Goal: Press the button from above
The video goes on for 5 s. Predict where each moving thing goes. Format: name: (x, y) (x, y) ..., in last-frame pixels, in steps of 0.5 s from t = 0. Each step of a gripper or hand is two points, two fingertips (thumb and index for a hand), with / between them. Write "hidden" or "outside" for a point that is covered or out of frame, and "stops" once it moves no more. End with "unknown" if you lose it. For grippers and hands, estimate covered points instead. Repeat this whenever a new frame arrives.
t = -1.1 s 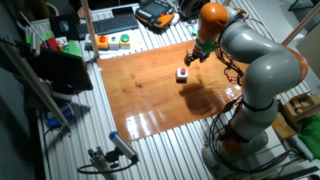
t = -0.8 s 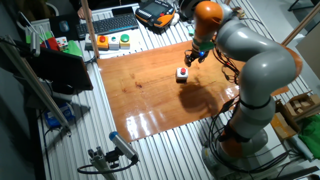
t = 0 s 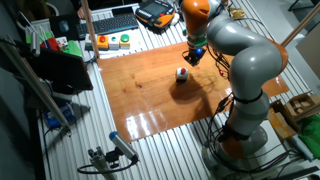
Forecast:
human hand: (91, 13)/(90, 18) (91, 13)/(90, 18) (91, 13)/(90, 18) (91, 13)/(90, 18) (91, 13)/(90, 18) (91, 13)/(90, 18) (91, 13)/(90, 18) (91, 13)/(90, 18) (91, 13)/(90, 18) (91, 13)/(90, 18) (98, 13)/(97, 18)
gripper: (193, 65)/(195, 64) (194, 64)/(194, 64) (193, 64)/(193, 64) (193, 64)/(193, 64) (191, 64)/(191, 64) (188, 65)/(188, 65) (185, 68)/(185, 68) (183, 69)/(183, 69) (183, 70)/(183, 70) (183, 69)/(183, 69) (186, 65)/(186, 65)

